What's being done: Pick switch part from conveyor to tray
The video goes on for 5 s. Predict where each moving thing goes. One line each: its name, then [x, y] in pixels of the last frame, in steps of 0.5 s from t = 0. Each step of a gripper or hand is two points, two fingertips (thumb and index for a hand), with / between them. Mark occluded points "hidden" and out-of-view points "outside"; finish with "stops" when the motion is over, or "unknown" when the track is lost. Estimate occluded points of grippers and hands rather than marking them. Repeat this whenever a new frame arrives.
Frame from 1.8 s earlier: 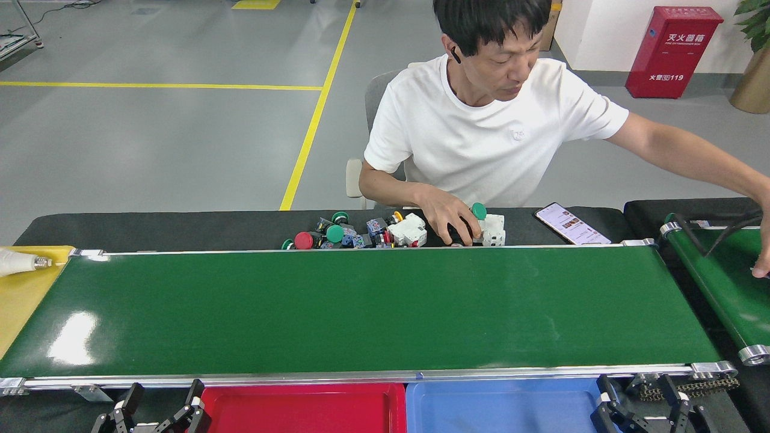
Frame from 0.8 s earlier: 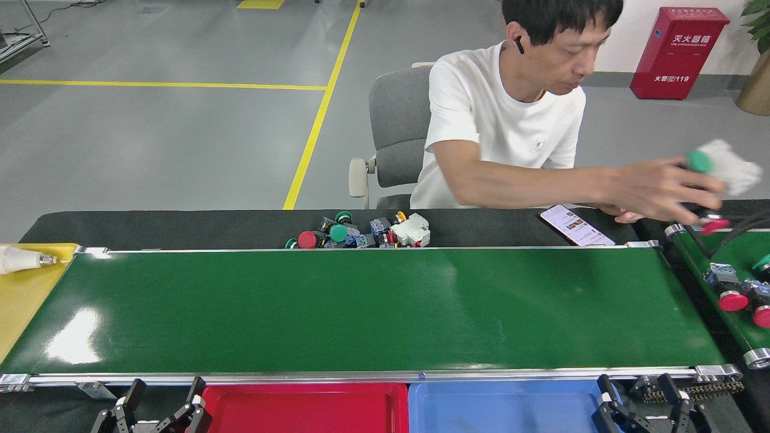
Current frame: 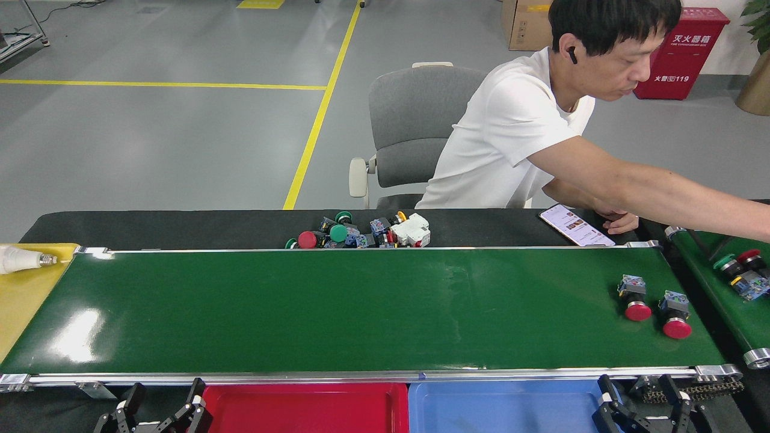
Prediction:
red push-button switch: [634, 298] [609, 299] [586, 298] [561, 286] [538, 279] [512, 279] [489, 279] [465, 279] [422, 278] [386, 277] [360, 277]
red push-button switch: [675, 314] [649, 317] [624, 317] [589, 311] [560, 303] [462, 353] [361, 412] [338, 425] [326, 427] [318, 428] [317, 426]
green push-button switch: [741, 277] [708, 294] [679, 302] [652, 303] [627, 303] [602, 305] [578, 306] [553, 304] [508, 299] [469, 297] [442, 297]
red push-button switch: [759, 267] [746, 275] [735, 280] [707, 290] [671, 295] [643, 295] [619, 296] [592, 295] [546, 289] [506, 285] [478, 284]
red push-button switch: hidden hidden [768, 303] [760, 310] [721, 332] [689, 340] [651, 346] [619, 347] [573, 338] [532, 333] [504, 332]
white circuit breaker: hidden hidden hidden [762, 285] [752, 289] [715, 301] [660, 318] [626, 321] [580, 313] [540, 308] [513, 303]
green push-button switch: hidden hidden hidden hidden hidden [754, 268] [748, 272] [687, 293] [629, 288] [589, 281] [563, 280]
green push-button switch: [342, 224] [344, 223] [348, 223] [348, 225] [338, 232] [346, 231] [358, 226] stops
red push-button switch: [381, 232] [384, 232] [388, 232] [390, 232] [409, 236] [420, 234] [428, 231] [430, 231] [415, 232] [404, 233] [402, 233]
white circuit breaker: [410, 231] [414, 231] [417, 231] [419, 231] [445, 234] [456, 235] [459, 235] [459, 235] [441, 233] [430, 232] [427, 232]
human hand on the left: outside outside [391, 203]/[372, 210] [370, 218]/[347, 230] [352, 226]/[322, 240] [355, 222]/[333, 233] [362, 211]/[346, 222] [360, 206]/[345, 219] [350, 214]/[335, 229] [349, 215]/[332, 230] [357, 202]/[337, 219]
human hand on the right: [605, 224]/[610, 231] [610, 226]/[615, 233] [576, 189]/[592, 188] [452, 192]/[452, 201] [401, 216]/[390, 236] [382, 218]/[376, 241] [375, 209]/[361, 229] [372, 201]/[355, 215] [369, 206]/[351, 224] [369, 210]/[354, 233] [371, 200]/[358, 224]
robot's left gripper: [147, 387]/[202, 383] [142, 388]/[197, 383] [145, 386]/[200, 382] [147, 385]/[202, 382] [148, 385]/[203, 382] [149, 386]/[203, 383] [149, 386]/[204, 383] [177, 369]/[230, 370] [246, 307]/[293, 326] [312, 282]/[352, 306] [328, 274]/[367, 294]
robot's right gripper: [664, 378]/[607, 378] [674, 353]/[617, 347] [656, 338]/[604, 331] [590, 300]/[562, 299] [559, 297]/[558, 297] [472, 340]/[469, 341] [388, 380]/[344, 417] [504, 305]/[454, 314] [622, 346]/[567, 346] [592, 344]/[540, 347] [523, 324]/[493, 328]

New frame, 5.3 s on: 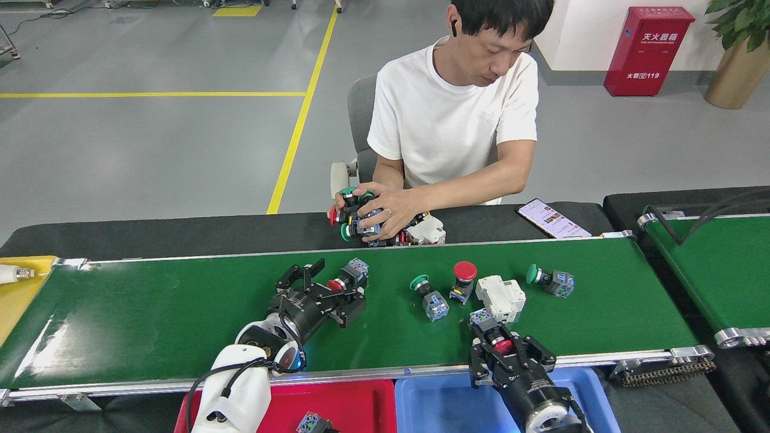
red push-button switch: [348, 277] [343, 282] [298, 252] [243, 365] [240, 403] [255, 417] [255, 417] [254, 416] [257, 414] [255, 416] [261, 410]
red push-button switch: [316, 426] [317, 426] [321, 423] [322, 422] [323, 422] [324, 422] [323, 422] [323, 421] [326, 420] [324, 421] [332, 421]
green push-button switch: [430, 297] [404, 300] [383, 302] [360, 302] [334, 303] [311, 303] [285, 303] [255, 303] [241, 297] [225, 327] [292, 404]
red push-button switch: [463, 283] [436, 284] [416, 285] [393, 286] [369, 288] [346, 289] [320, 288] [291, 287] [274, 278] [253, 282] [238, 278]
red push-button switch: [492, 331] [449, 362] hidden hidden hidden hidden hidden hidden hidden hidden hidden
white circuit breaker: [500, 298] [475, 301] [454, 303] [432, 304] [407, 306] [385, 307] [359, 307] [329, 307] [307, 306] [282, 308] [265, 304]
green push-button switch: [550, 280] [525, 283] [506, 284] [485, 287] [461, 289] [440, 290] [413, 290] [384, 289] [362, 289] [339, 290] [324, 289]
green push-button switch: [357, 223] [504, 217] [634, 312] [615, 316] [590, 319] [569, 320] [542, 319] [518, 312] [503, 310] [445, 373] [383, 425]
red push-button switch: [402, 233] [407, 229] [413, 230] [416, 229] [425, 228] [435, 230] [446, 231] [462, 230] [554, 236] [571, 315] [557, 325]
white circuit breaker: [426, 232] [426, 232] [432, 232] [439, 232] [442, 232] [451, 233] [466, 232] [487, 226] [583, 237] [606, 307] [595, 318]
human hand on the left: [359, 192]/[340, 213] [475, 169]/[478, 195] [573, 258]/[577, 290] [431, 216]/[419, 232] [431, 214]/[428, 239] [435, 217]/[429, 244] [450, 220]/[451, 242] [468, 221]/[458, 242] [559, 228]/[547, 252] [558, 229]/[552, 250] [561, 223]/[555, 234]
human hand on the right: [371, 188]/[357, 213] [500, 175]/[502, 196] [630, 265]/[643, 289] [622, 245]/[662, 263] [505, 98]/[490, 100] [511, 118]/[502, 123] [463, 190]/[470, 208] [475, 201]/[471, 224] [560, 210]/[565, 230] [544, 179]/[550, 188] outside
robot's left gripper: [329, 266]/[364, 282] [350, 280]/[355, 282] [312, 254]/[313, 254] [253, 348]/[257, 349] [208, 391]/[256, 416] [143, 391]/[195, 399] [222, 323]/[269, 335] [239, 301]/[283, 311] [256, 293]/[259, 293] [240, 316]/[241, 316] [296, 389]/[321, 408]
robot's right gripper: [495, 328]/[486, 330] [452, 352]/[445, 355] [385, 419]/outside [480, 350]/[440, 375] [607, 354]/[557, 356] [609, 364]/[555, 366] [563, 334]/[511, 332] [544, 310]/[495, 310] [512, 303]/[491, 304] [453, 358]/[433, 370] [401, 395]/outside

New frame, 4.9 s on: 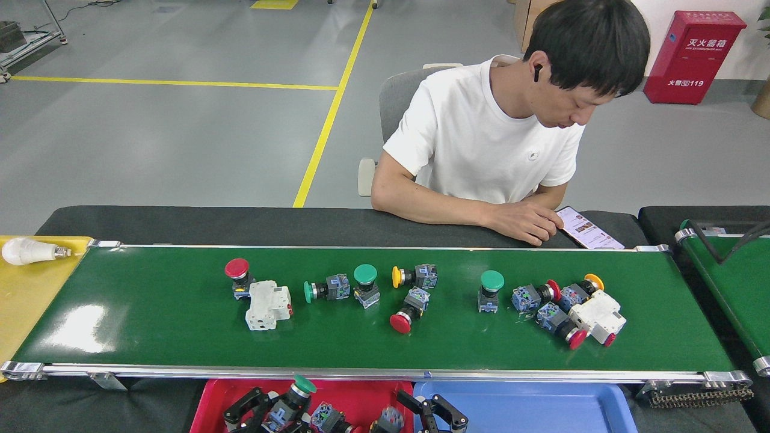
red push-button switch: [333, 421] [325, 422] stops
red push-button switch: [241, 278] [217, 278] [185, 280] [152, 282] [132, 281] [110, 280] [90, 278] [69, 277] [35, 291] [21, 300] [17, 305]
white circuit breaker: [268, 304] [244, 304] [212, 307] [181, 309] [168, 305] [163, 298] [158, 365] [168, 397] [194, 372] [339, 364] [442, 404]
green push-button switch: [327, 289] [303, 289] [273, 290] [242, 292] [226, 288] [215, 285] [193, 288] [171, 290] [144, 292] [119, 291] [91, 292]
green push-button switch: [386, 425] [363, 429] stops
red push-button switch: [561, 325] [536, 325] [505, 324] [473, 323] [448, 321] [420, 319] [396, 320] [373, 321] [346, 321] [319, 319] [289, 320]
white circuit breaker: [598, 318] [573, 317] [541, 316] [509, 315] [485, 313] [461, 311] [442, 310] [489, 384] [510, 420] [514, 426] [512, 426]
human hand on the left: [561, 223]/[555, 233] [565, 226]/[561, 237] [564, 226]/[559, 236] [562, 226]/[557, 235] [561, 223]/[577, 230] [557, 218]/[582, 223] [564, 219]/[588, 225] [567, 150]/[580, 149] [559, 141]/[569, 139] [563, 176]/[573, 178] [567, 214]/[583, 223]
robot's left gripper: [298, 390]/[309, 398] [259, 376]/[305, 403] [133, 374]/[186, 374] [148, 320]/[198, 318] [164, 298]/[198, 297] [174, 292]/[178, 292] [170, 357]/[174, 358] [185, 391]/[189, 392] [196, 376]/[199, 377] [331, 349]/[334, 354] [458, 409]/outside
robot's right gripper: [402, 394]/outside [457, 342]/[413, 368] [578, 379]/[526, 386] [593, 386]/[539, 391] [523, 318]/[477, 334] [481, 313]/[455, 324] [457, 317]/[447, 322] [507, 386]/[497, 395] [557, 431]/outside [582, 364]/[538, 387] [639, 363]/[584, 363]

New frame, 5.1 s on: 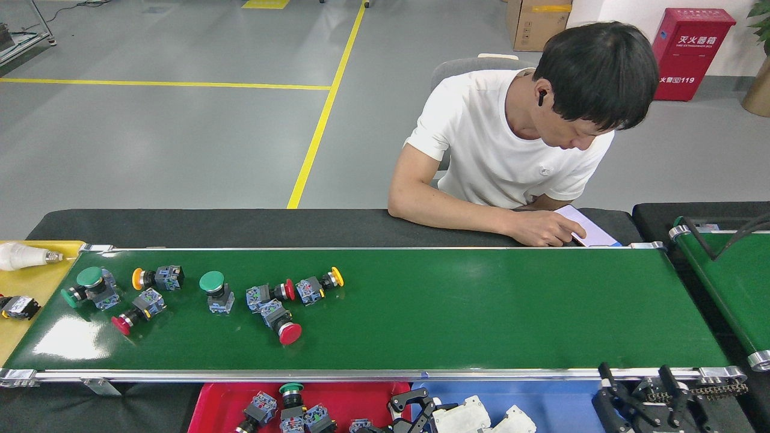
red push-button switch: [257, 413] [257, 413] [257, 413] [245, 419] [236, 422] [236, 422] [237, 422] [246, 418] [247, 417] [245, 418] [237, 422]
red push-button switch: [320, 422] [320, 422] [320, 422] [308, 425] [300, 427] [300, 427] [301, 427] [308, 425] [309, 426] [308, 426] [299, 429]
green push-button switch: [291, 407] [291, 407] [291, 407] [279, 413] [271, 415] [271, 415] [272, 415] [279, 412] [282, 411] [280, 412] [271, 415]
white circuit breaker: [461, 420] [457, 423] [456, 423] [444, 421] [436, 419] [436, 419] [437, 419] [444, 421] [446, 421] [445, 420] [437, 419]
green push-button switch: [83, 292] [60, 299] [37, 305] [6, 315] hidden hidden hidden hidden hidden hidden hidden
green push-button switch: [361, 431] [361, 431] [361, 431] [350, 432] [342, 432] [342, 432] [343, 432] [350, 432] [351, 432] [350, 432] [343, 432]
red push-button switch: [280, 321] [253, 322] [224, 322] [181, 331] [145, 324] [124, 312] [144, 322] [213, 396] [307, 423] [310, 417] [301, 420]
white circuit breaker: [511, 426] [511, 426] [511, 426] [498, 422] [489, 420] [488, 420] [490, 420] [498, 422] [500, 422] [499, 422] [490, 420]
human hand on the left: [568, 224]/[586, 235] [568, 224]/[586, 236] [569, 225]/[587, 238] [552, 221]/[571, 233] [528, 209]/[535, 213] [527, 209]/[541, 213] [532, 210]/[550, 216] [534, 213]/[552, 219] [471, 213]/[486, 221] [456, 209]/[471, 217] [445, 208]/[460, 215]
robot's left gripper: [453, 407]/outside [310, 327]/[347, 363] [132, 387]/[187, 391] [124, 368]/[181, 368] [140, 333]/[191, 331] [132, 305]/[149, 304] [146, 306]/[148, 306] [230, 389]/[233, 391] [284, 418]/outside [219, 401]/[263, 431] [93, 415]/[154, 412]
robot's right gripper: [660, 370]/[603, 368] [690, 373]/[630, 366] [681, 361]/[623, 356] [646, 344]/[591, 343] [640, 345]/[586, 345] [640, 346]/[586, 346] [644, 347]/[589, 347] [658, 354]/[602, 353] [659, 356]/[603, 354] [660, 356]/[604, 354] [632, 344]/[576, 347]

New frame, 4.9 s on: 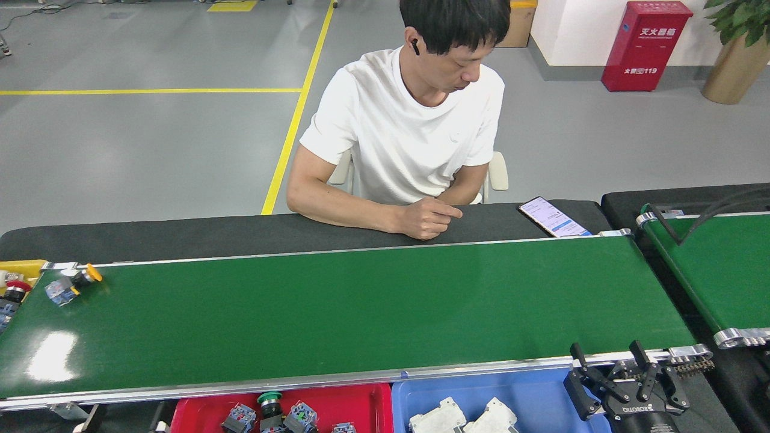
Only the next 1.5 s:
red push-button switch: [238, 421] [229, 426] [247, 419] [254, 415]
green push-button switch: [272, 415] [263, 418] [280, 412] [288, 409]
white circuit breaker: [438, 419] [430, 419] [446, 422] [454, 423]
red push-button switch: [302, 420] [293, 422] [310, 418] [318, 416]
white circuit breaker: [491, 420] [483, 419] [501, 423] [509, 425]
human hand on the left: [446, 208]/[462, 215] [433, 206]/[449, 216] [375, 190]/[379, 193] [279, 177]/[266, 170]
robot's left gripper: [105, 409]/[165, 407] [88, 421]/[149, 415] [140, 387]/[198, 385] [145, 374]/[202, 373]
robot's right gripper: [633, 345]/[577, 347] [618, 352]/[563, 356] [625, 359]/[570, 364] [664, 364]/[606, 361]

